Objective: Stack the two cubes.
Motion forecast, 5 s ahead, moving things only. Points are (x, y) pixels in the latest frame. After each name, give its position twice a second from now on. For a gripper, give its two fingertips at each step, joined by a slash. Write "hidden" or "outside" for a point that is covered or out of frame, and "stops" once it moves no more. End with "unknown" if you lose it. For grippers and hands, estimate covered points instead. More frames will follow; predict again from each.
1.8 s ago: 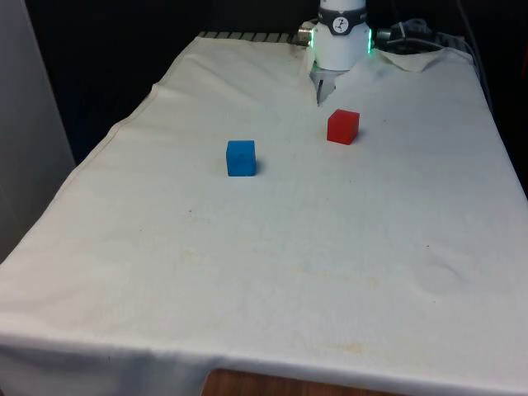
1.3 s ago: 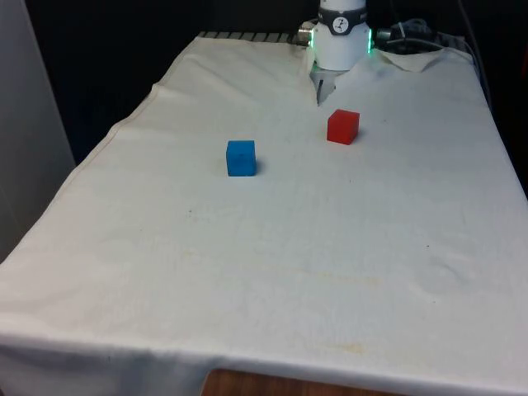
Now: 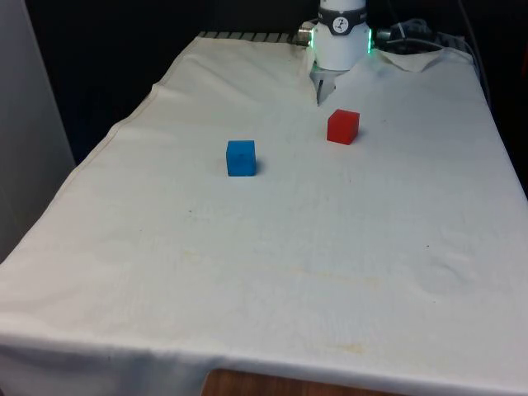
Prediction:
robot gripper: outside outside outside outside (330, 30)/(383, 33) (336, 51)/(387, 53) (341, 55)/(392, 58) (344, 59)/(395, 62) (345, 67)/(394, 71) (341, 82)/(389, 86) (335, 95)/(382, 100)

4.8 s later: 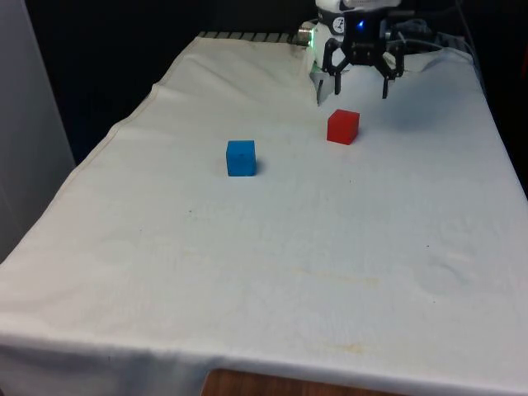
red cube: (343, 127) (343, 127) (343, 127) (343, 127) (342, 127) (335, 126) (333, 124) (334, 112) (335, 97) (337, 89) (333, 89)
robot gripper: (337, 94)/(384, 98) (332, 97)/(378, 102) (326, 106)/(372, 111) (320, 114)/(365, 120) (317, 122)/(359, 128) (320, 128)/(351, 131) (320, 127)/(348, 130) (320, 115)/(349, 118) (320, 100)/(351, 102) (321, 93)/(352, 95) (317, 93)/(348, 96)

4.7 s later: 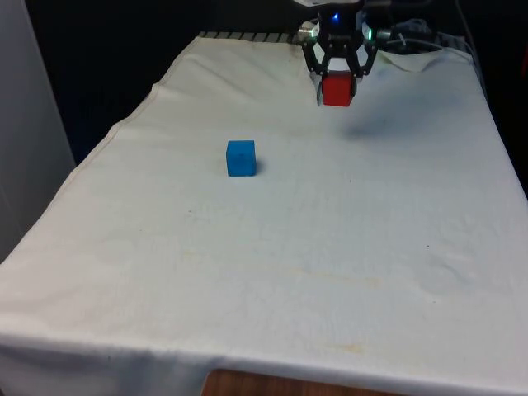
red cube: (337, 88) (330, 90) (322, 91) (314, 92) (307, 97) (291, 105) (274, 108) (256, 119) (241, 128) (240, 133) (241, 137)
robot gripper: (322, 92)/(353, 95) (314, 93)/(345, 96) (307, 93)/(338, 98) (299, 93)/(330, 99) (292, 97)/(322, 106) (276, 104)/(306, 114) (260, 106)/(289, 117) (242, 116)/(270, 128) (228, 124)/(254, 138) (227, 127)/(253, 142) (229, 130)/(253, 146)

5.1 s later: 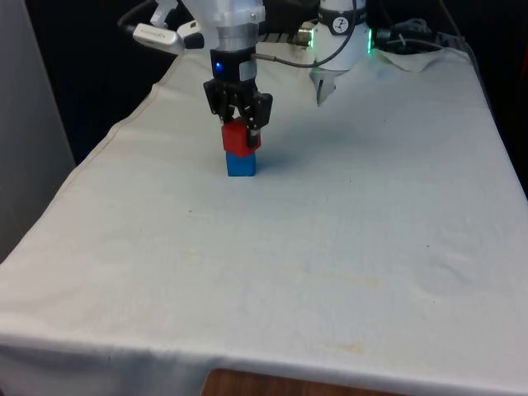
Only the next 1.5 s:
robot gripper: (229, 130)/(252, 146) (219, 130)/(255, 143) (216, 121)/(254, 134) (224, 102)/(266, 112)

